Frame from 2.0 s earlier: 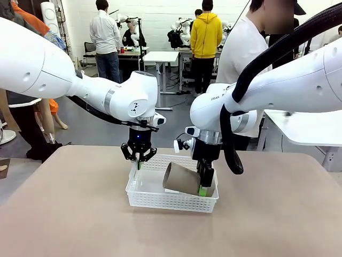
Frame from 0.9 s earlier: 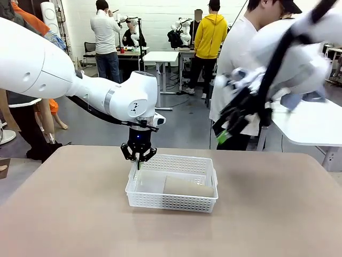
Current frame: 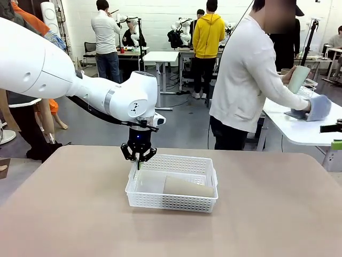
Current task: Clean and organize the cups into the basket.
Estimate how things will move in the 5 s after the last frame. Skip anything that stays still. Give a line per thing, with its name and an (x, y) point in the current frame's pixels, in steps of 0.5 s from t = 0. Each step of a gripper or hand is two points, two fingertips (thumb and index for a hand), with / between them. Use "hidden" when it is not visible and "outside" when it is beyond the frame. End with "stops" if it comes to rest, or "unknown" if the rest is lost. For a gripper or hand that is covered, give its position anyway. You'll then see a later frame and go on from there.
mint green cup: (298, 79) (296, 96) (293, 141) (287, 182) stops
brown cup: (285, 78) (285, 78) (285, 78) (285, 78) (285, 78) (285, 78) (285, 78) (286, 77) (286, 77) (291, 77) (293, 80)
blue cloth: (313, 109) (313, 117) (313, 117) (313, 117) (313, 117) (313, 117) (301, 110) (300, 83) (297, 86) (302, 76) (295, 80)
hand on the left: (296, 66)/(299, 74) (295, 83)/(301, 88) (298, 111)/(307, 110) (292, 111)/(299, 109) (290, 112)/(299, 109) (288, 111)/(297, 109) outside (295, 73)/(301, 71) outside (287, 73)/(294, 65) (289, 72)/(296, 71)
hand on the right: (314, 104)/(318, 108) (295, 104)/(301, 107) (286, 145)/(291, 152) (279, 171)/(281, 184) (298, 146)/(299, 154) (314, 115)/(317, 117) (308, 100)/(310, 102) (298, 85)/(303, 86) (297, 81)/(302, 84) (302, 77)/(307, 79) (301, 78)/(307, 79)
robot's right gripper: (320, 129)/(330, 144) (315, 142)/(326, 156) (316, 143)/(326, 156) (316, 143)/(326, 156) (316, 143)/(326, 156) (315, 145)/(325, 159) (316, 168)/(326, 182) (308, 179)/(317, 193) (297, 180)/(307, 193) (286, 181)/(297, 195) (283, 186)/(296, 201)

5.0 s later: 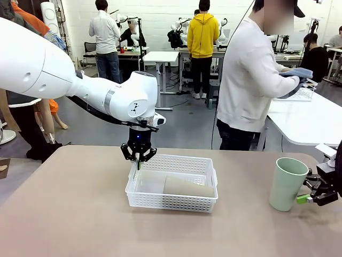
mint green cup: (287, 184) (286, 185) (285, 187) (285, 180) (289, 153) (297, 116) (299, 118) (264, 112) (223, 138) (196, 154) (190, 156)
brown cup: (293, 80) (292, 83) (292, 85) (293, 87) (294, 88) hidden hidden hidden hidden hidden hidden
blue cloth: (295, 80) (294, 86) (294, 91) (296, 93) (297, 93) (292, 89) (290, 91) (292, 88) (291, 91) stops
hand on the left: (289, 72)/(296, 71) (291, 74)/(300, 75) (294, 77)/(304, 79) (296, 78)/(306, 81) (295, 79)/(305, 82) (287, 76)/(295, 77) (289, 79)/(296, 78) outside outside outside outside
hand on the right: (301, 78)/(307, 79) (299, 79)/(304, 81) (297, 81)/(302, 83) (298, 83)/(302, 85) (298, 84)/(303, 87) (294, 81)/(299, 83) (297, 82)/(301, 85) outside outside (293, 84)/(297, 87) outside
robot's right gripper: (283, 186)/(296, 201) (274, 192)/(288, 207) (269, 199)/(275, 206) (269, 194)/(279, 205) (279, 155)/(286, 162) (281, 129)/(289, 135) (282, 131)/(290, 137) (248, 127)/(255, 133) (208, 154)/(210, 160) (205, 162)/(207, 169) (198, 163)/(200, 171)

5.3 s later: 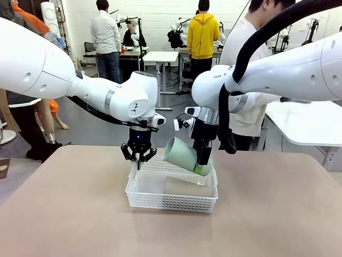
mint green cup: (187, 157) (188, 163) (187, 169) (182, 175) stops
brown cup: hidden hidden hidden hidden hidden hidden (308, 85) (303, 81) (303, 85) (286, 129) (282, 175)
blue cloth: (294, 91) (291, 96) (288, 99) (286, 99) (305, 94) (303, 96) (304, 98) (309, 109) (308, 120) stops
hand on the left: outside outside outside outside outside outside (307, 74)/(310, 81) (301, 69)/(304, 76) (301, 74)/(304, 81) (311, 95)/(321, 95) (311, 106)/(320, 107)
hand on the right: outside outside outside outside (302, 88)/(307, 92) outside (303, 95)/(308, 99) (314, 111)/(318, 116) (309, 97)/(311, 102) (280, 133)/(286, 141) (271, 174)/(273, 188)
robot's right gripper: (194, 165)/(196, 173) (193, 172)/(197, 181) (192, 175)/(197, 185) (190, 175)/(195, 186) (193, 163)/(197, 173) (233, 139)/(239, 150) (291, 134)/(300, 148) (307, 151)/(321, 167) (307, 156)/(321, 172) stops

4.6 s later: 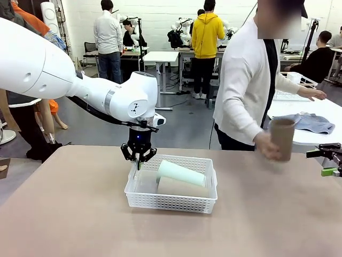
brown cup: (282, 140) (283, 184) (283, 184) (283, 184) (283, 184) (282, 184) (281, 183) (279, 183) (278, 182) (276, 176) (275, 153)
blue cloth: (307, 123) (307, 123) (307, 123) (307, 123) (306, 114) (317, 93) (315, 96) (302, 116) (302, 117) (303, 116) (301, 112)
hand on the left: (314, 100)/(325, 99) (310, 108)/(319, 109) (303, 111)/(310, 112) (285, 112)/(291, 112) (289, 95)/(294, 93) (302, 69)/(306, 65) (296, 73)/(299, 69) (279, 94)/(282, 90) outside outside (280, 99)/(284, 96)
hand on the right: (273, 143)/(281, 153) (270, 182)/(271, 197) (273, 159)/(261, 175) (304, 121)/(304, 128) (318, 107)/(319, 112) (334, 80)/(335, 84) (324, 86)/(324, 90) (314, 116)/(316, 119) (325, 125)/(331, 125) (311, 114)/(316, 114) (307, 101)/(312, 100)
robot's right gripper: (307, 156)/(321, 172) (307, 156)/(321, 172) (309, 159)/(323, 175) (310, 177)/(322, 194) (298, 181)/(310, 199) (284, 181)/(296, 198) (273, 184)/(285, 202) (268, 186)/(281, 202) (263, 189)/(273, 201) (263, 192)/(268, 198) (265, 163)/(272, 171)

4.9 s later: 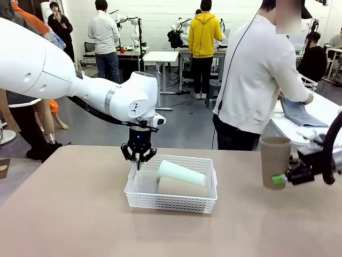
brown cup: (275, 163) (274, 116) (273, 115) (243, 120) (210, 131) (192, 156) (189, 166) (189, 169) stops
hand on the left: (280, 99)/(284, 96) outside outside outside outside (286, 109)/(293, 107) stops
hand on the right: (307, 101)/(312, 100) outside (319, 128)/(323, 132) (314, 126)/(319, 131) (309, 125)/(315, 131) stops
robot's right gripper: (265, 172)/(272, 183) (264, 129)/(269, 135) (264, 128)/(269, 134) (260, 129)/(265, 137) (210, 145)/(215, 154) (197, 167)/(202, 175) (196, 173)/(201, 181) (196, 174)/(200, 182) (195, 172)/(200, 182) (198, 165)/(203, 175) (235, 126)/(243, 138)

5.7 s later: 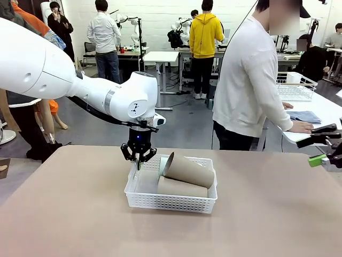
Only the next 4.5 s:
brown cup: (183, 192) (183, 192) (183, 192) (183, 192) (183, 192) (183, 192) (183, 192) (183, 192) (180, 191) (135, 195)
mint green cup: (181, 173) (181, 173) (181, 173) (181, 173) (181, 173) (181, 173) (181, 173) (181, 173) (178, 172) (139, 174)
brown cup: (189, 171) (189, 171) (189, 171) (189, 171) (189, 171) (189, 171) (189, 171) (189, 171) (186, 170) (146, 174)
white plastic basket: (172, 184) (172, 184) (172, 184) (172, 184) (172, 184) (172, 184) (172, 184) (172, 184) (169, 183) (124, 187)
robot's left gripper: (139, 169)/(137, 168) (139, 169)/(137, 169) (139, 169)/(137, 169) (139, 169)/(137, 169) (139, 169)/(137, 169) (139, 169)/(137, 169) (139, 169)/(137, 169) (139, 169)/(137, 169) (138, 169)/(136, 169) (96, 166)/(94, 166)
robot's right gripper: (298, 146)/(309, 162) (305, 156)/(312, 169) (306, 154)/(314, 167) (306, 154)/(314, 167) (306, 154)/(314, 167) (322, 164)/(333, 169) outside outside stops

